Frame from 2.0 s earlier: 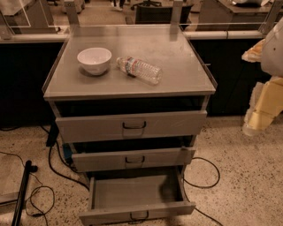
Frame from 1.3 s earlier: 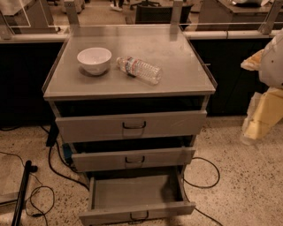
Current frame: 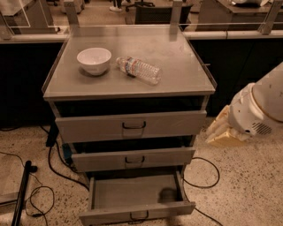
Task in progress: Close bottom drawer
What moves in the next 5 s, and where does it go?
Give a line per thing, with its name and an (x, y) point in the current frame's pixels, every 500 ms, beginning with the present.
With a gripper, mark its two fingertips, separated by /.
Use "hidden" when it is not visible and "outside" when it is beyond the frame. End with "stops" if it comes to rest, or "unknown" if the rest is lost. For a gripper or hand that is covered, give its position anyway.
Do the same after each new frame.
robot gripper with yellow fingers: (207, 132)/(207, 142) (207, 132)/(207, 141) (204, 145)/(204, 153) (199, 164)/(199, 172) (193, 184)/(194, 191) (191, 190)/(192, 197) (191, 193)/(191, 199) (186, 197)/(186, 202) (180, 203)/(180, 209) (176, 209)/(176, 213) (170, 214)/(170, 218)

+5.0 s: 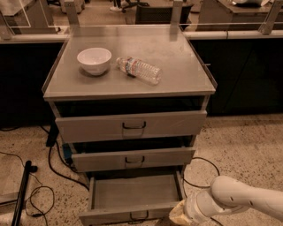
grey drawer with black handle: (137, 197) (137, 197) (137, 197) (137, 197) (137, 197) (137, 197) (137, 197) (137, 197) (137, 196) (136, 193) (136, 191)
robot gripper with yellow fingers: (170, 214)/(170, 218) (167, 214)/(167, 218) (166, 213)/(166, 217) (168, 211)/(168, 215) (166, 213)/(166, 217) (162, 216)/(162, 219) (158, 218)/(158, 222) (159, 219)/(159, 222) (159, 215)/(159, 223) (159, 208)/(159, 224) (160, 202)/(160, 224)

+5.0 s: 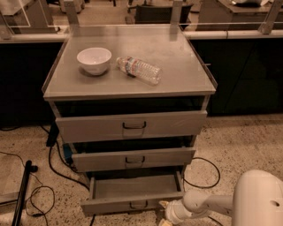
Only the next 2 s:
grey drawer with black handle: (136, 191) (135, 188) (135, 188) (135, 185) (134, 180)
robot gripper with yellow fingers: (160, 202)/(160, 224) (156, 201)/(155, 211) (155, 200)/(154, 203) (156, 194)/(152, 214) (157, 185)/(152, 216)

